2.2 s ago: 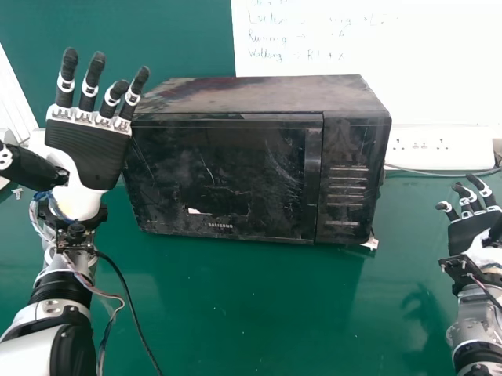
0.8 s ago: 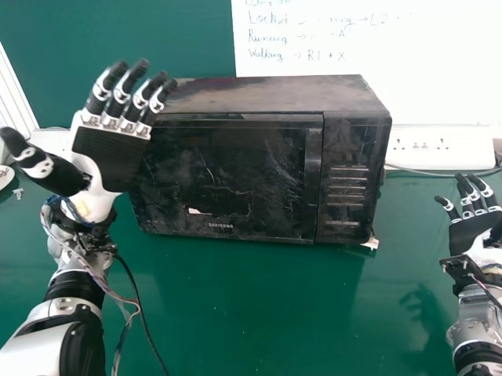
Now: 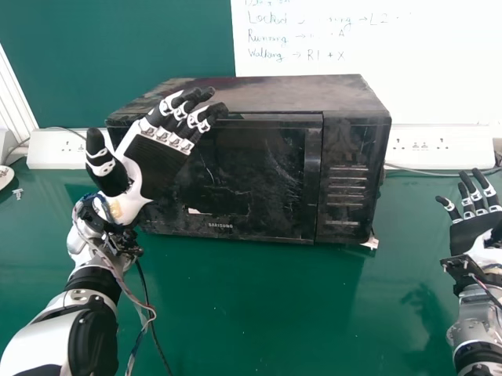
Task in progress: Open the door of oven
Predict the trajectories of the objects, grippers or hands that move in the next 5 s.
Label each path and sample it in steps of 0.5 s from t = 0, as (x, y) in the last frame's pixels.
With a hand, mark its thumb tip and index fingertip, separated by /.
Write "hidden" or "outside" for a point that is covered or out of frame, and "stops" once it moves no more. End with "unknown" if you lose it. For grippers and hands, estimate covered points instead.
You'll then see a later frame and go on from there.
left robot hand: (93, 131)/(198, 92) (108, 124)/(210, 93) (123, 117)/(222, 94) (137, 113)/(233, 99) (150, 118)/(241, 113) (173, 124)/(258, 126) (208, 130)/(276, 138) (220, 130)/(282, 139) (233, 130)/(288, 141) (244, 131)/(293, 143) (252, 134)/(297, 147)

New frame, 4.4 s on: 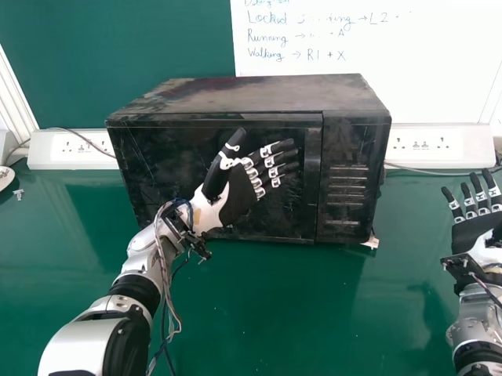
black microwave oven door: (221, 178) (221, 178) (221, 178) (221, 178) (221, 178) (221, 178) (221, 179) (221, 183) (220, 185) stops
left robot hand: (242, 130)/(293, 142) (250, 134)/(296, 146) (258, 137)/(300, 151) (263, 140)/(303, 156) (266, 144)/(307, 161) (272, 148)/(310, 165) (275, 150)/(313, 167) (280, 156)/(323, 174) (283, 159)/(328, 179) (283, 161)/(329, 182) (281, 165)/(330, 187)

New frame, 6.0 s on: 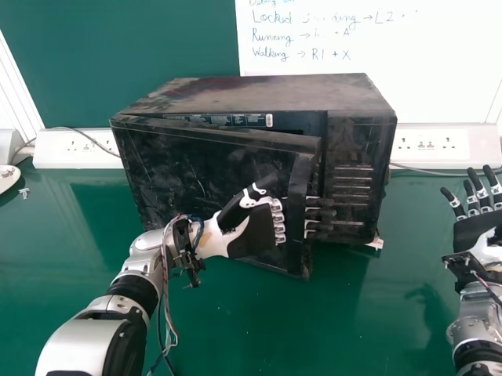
black microwave oven door: (220, 193) (219, 196) (218, 198) (218, 200) (217, 202) (216, 206) (211, 210) (207, 212) (204, 214) (200, 215) (197, 218)
left robot hand: (275, 177)/(333, 202) (274, 180)/(333, 208) (271, 187)/(333, 217) (269, 196)/(332, 227) (266, 205)/(331, 238) (261, 214)/(326, 249) (245, 225)/(315, 261) (232, 230)/(306, 266) (217, 222)/(300, 258) (196, 202)/(289, 244) (190, 198)/(279, 248)

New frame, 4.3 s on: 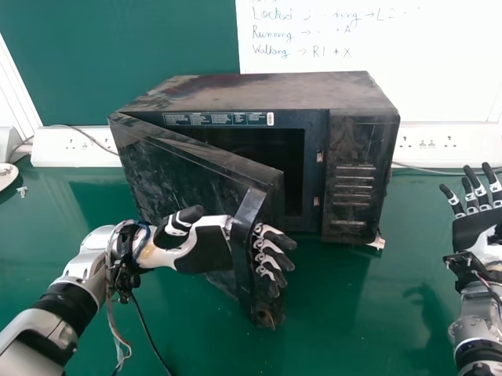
black microwave oven door: (202, 215) (197, 216) (197, 220) (189, 223) (187, 225) (192, 224) (199, 225) (195, 228) (178, 239) (167, 243) (164, 246)
left robot hand: (202, 209)/(295, 246) (187, 191)/(279, 241) (196, 208)/(278, 258) (164, 213)/(247, 255) (147, 212)/(224, 237) (165, 224)/(235, 255) (189, 220)/(268, 273) (187, 237)/(260, 284) (126, 299)/(210, 304) (95, 320)/(185, 310) (88, 270)/(137, 254)
right robot hand: (500, 222)/(486, 164) (500, 222)/(486, 164) (500, 222)/(486, 164) (500, 222)/(487, 163) (500, 222)/(489, 162) (500, 222)/(491, 162) (500, 222)/(492, 162) (500, 222)/(494, 161) (500, 222)/(495, 163) stops

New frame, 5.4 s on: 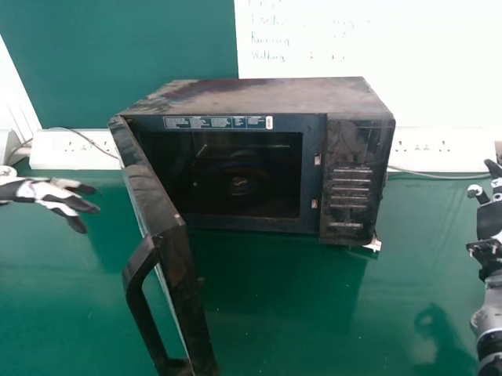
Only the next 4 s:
left robot hand: (83, 231)/(99, 210) (52, 234)/(64, 212) (48, 235)/(61, 213) (47, 236)/(61, 215) (44, 237)/(57, 215) (41, 238)/(53, 215) (38, 238)/(49, 215) (35, 237)/(46, 214) (35, 240)/(45, 217)
right robot hand: (500, 219)/(500, 162) (500, 215)/(498, 152) (500, 215)/(497, 152) (500, 215)/(497, 152) (500, 215)/(492, 153) (500, 215)/(487, 155) (500, 215)/(483, 157) stops

